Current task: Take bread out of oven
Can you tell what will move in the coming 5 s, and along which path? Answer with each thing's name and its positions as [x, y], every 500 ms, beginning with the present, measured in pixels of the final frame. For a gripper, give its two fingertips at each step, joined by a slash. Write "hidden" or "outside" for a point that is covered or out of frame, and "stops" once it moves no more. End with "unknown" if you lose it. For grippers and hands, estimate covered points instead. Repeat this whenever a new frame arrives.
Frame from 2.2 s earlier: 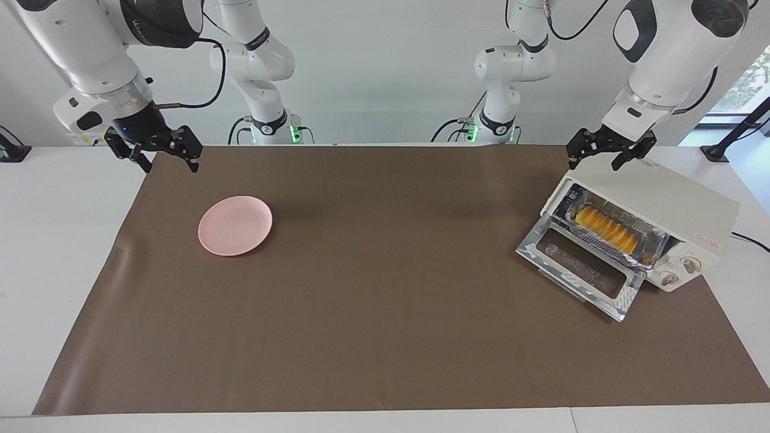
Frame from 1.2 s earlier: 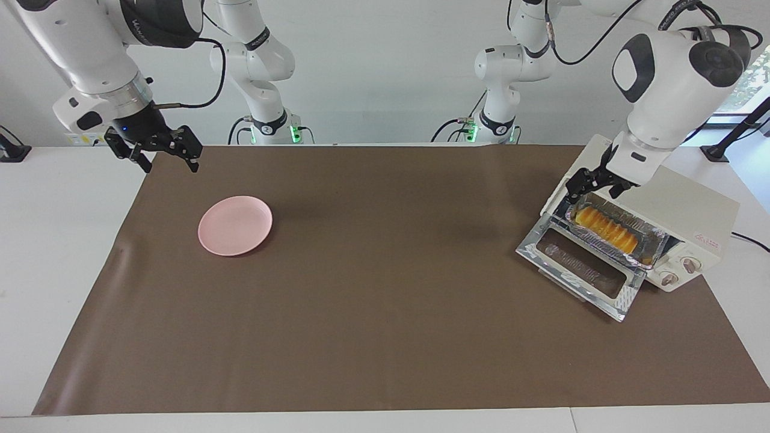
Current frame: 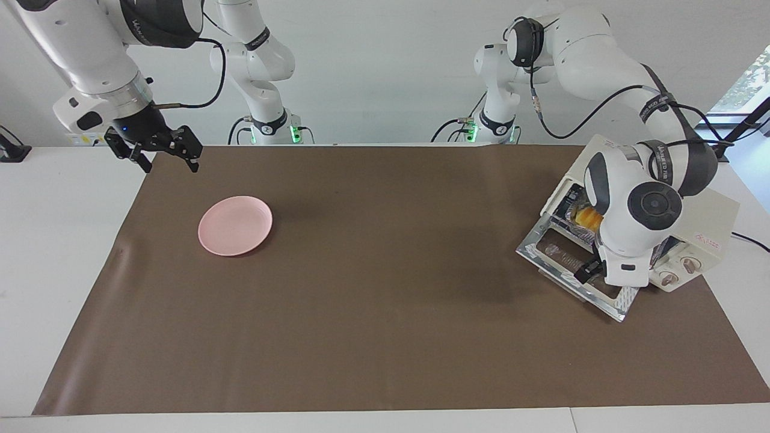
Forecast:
aluminium foil tray: [610, 231] [610, 231] [610, 231] [610, 231] [610, 231] [610, 232] [610, 233] [612, 236] [612, 240] [595, 250] [559, 271]
golden ridged bread loaf: [606, 230] [606, 230] [606, 230] [606, 230] [606, 230] [606, 231] [604, 233] [603, 237] [602, 241] [583, 251] [548, 270]
robot's left gripper: [587, 276]/[615, 251] [585, 269]/[607, 242] [589, 265]/[610, 237] [587, 266]/[607, 238] [586, 270]/[605, 243] [588, 267]/[605, 243] [592, 262]/[601, 248] [597, 255]/[598, 255] [598, 259]/[598, 259] [581, 269]/[581, 269] [538, 298]/[539, 297]

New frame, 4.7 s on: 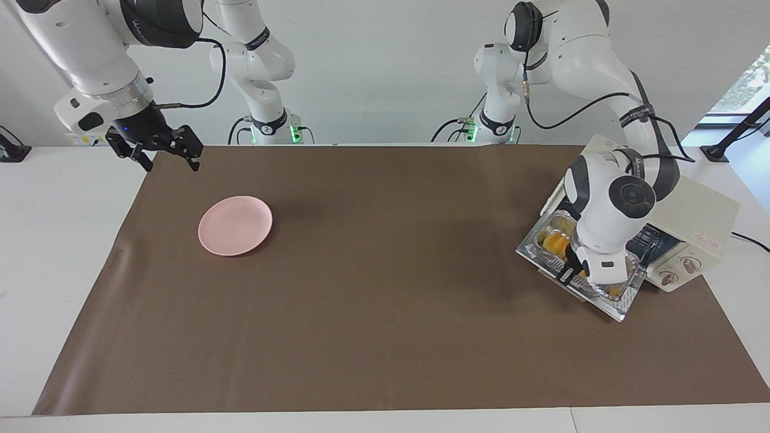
aluminium foil tray: [586, 255] [544, 280] [460, 270] [430, 261] [409, 253] [410, 256] [391, 242] [381, 230] [374, 227] [367, 231] [365, 233]
golden ridged bread loaf: [574, 256] [533, 278] [451, 271] [422, 262] [399, 254] [401, 258] [384, 242] [374, 231] [366, 228] [361, 233] [361, 236]
robot's left gripper: [566, 277]/[567, 277] [515, 299]/[516, 299] [430, 277]/[431, 276] [401, 267]/[402, 266] [379, 259]/[380, 259] [380, 261]/[381, 261] [362, 241]/[362, 241] [351, 236]/[352, 236] [345, 235]/[345, 235] [342, 239]/[342, 239] [332, 241]/[349, 240]

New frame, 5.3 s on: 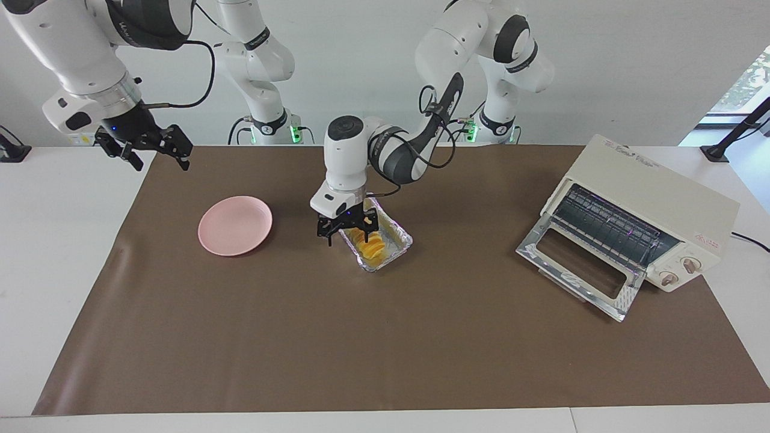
aluminium foil tray: [369, 232] [369, 232] [369, 232] [369, 232] [369, 232] [369, 232] [369, 232] [369, 232] [370, 235] [346, 247] [280, 261]
golden ridged bread loaf: [365, 236] [365, 236] [365, 236] [365, 236] [365, 236] [365, 236] [365, 236] [365, 236] [364, 239] [340, 248] [278, 262]
robot's left gripper: [331, 244]/[364, 241] [367, 252]/[401, 244] [461, 228]/[499, 221] [567, 199]/[606, 194] [581, 179]/[618, 174] [580, 168]/[620, 170] [573, 166]/[613, 169] [572, 166]/[612, 170] [576, 163]/[617, 166] stops
robot's right gripper: [142, 167]/[185, 167] [146, 168]/[189, 167] [183, 186]/[227, 180] [261, 246]/[297, 232] [307, 250]/[339, 235] [336, 251]/[367, 238] [332, 256]/[363, 243] [336, 256]/[358, 247] [349, 252]/[350, 251] [327, 261]/[328, 261] [230, 278]/[231, 278]

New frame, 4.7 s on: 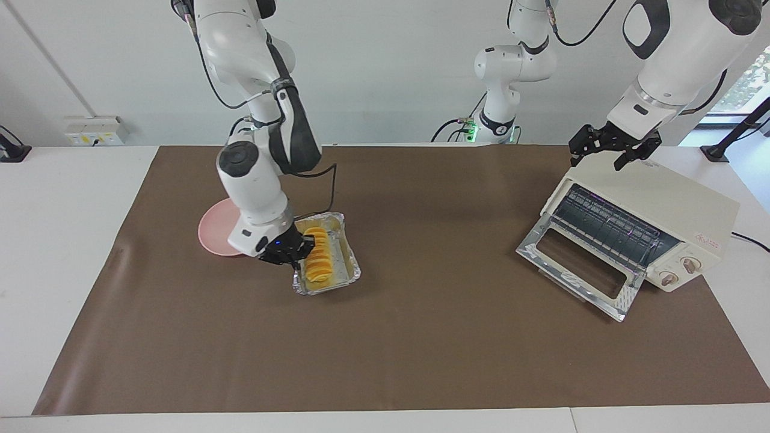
aluminium foil tray: [322, 254] [257, 265] [224, 272] [219, 274] [215, 281] [212, 289] [212, 292] [212, 292] [212, 292] [215, 291] [220, 291]
golden ridged bread loaf: [318, 255] [256, 265] [225, 271] [221, 273] [217, 280] [214, 287] [215, 290] [215, 290] [215, 290] [219, 289] [222, 285]
robot's right gripper: [297, 268]/[297, 267] [214, 280]/[215, 280] [195, 282]/[196, 282] [193, 284]/[194, 283] [184, 289]/[184, 289] [187, 295]/[188, 294] [173, 292]/[196, 291] [200, 295]/[234, 292] [204, 295]/[236, 294] [209, 296]/[232, 295] [220, 292]/[224, 292]

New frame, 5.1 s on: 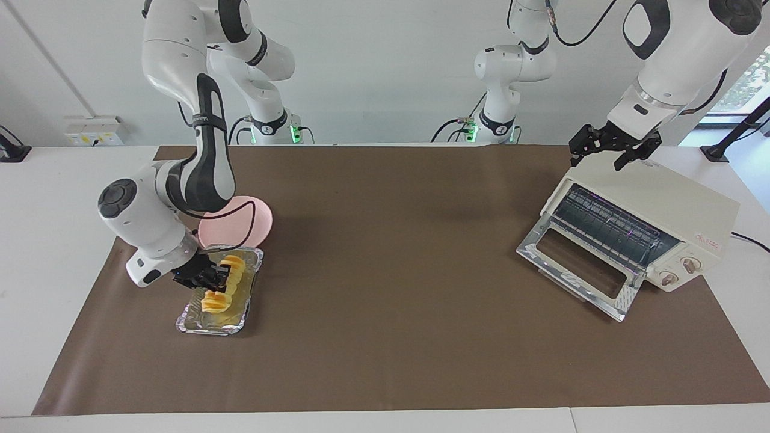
golden ridged bread loaf: [223, 284] [217, 268] [232, 213] [237, 212] [236, 222] stops
robot's right gripper: [217, 288]/[222, 287] [216, 244]/[219, 244] [234, 212]/[238, 212] [240, 216]/[244, 216] [232, 228]/[235, 228] [232, 229]/[241, 228] [210, 226]/[243, 224] [178, 212]/[217, 210] [154, 169]/[197, 167] [143, 168]/[187, 168] [148, 166]/[191, 165]

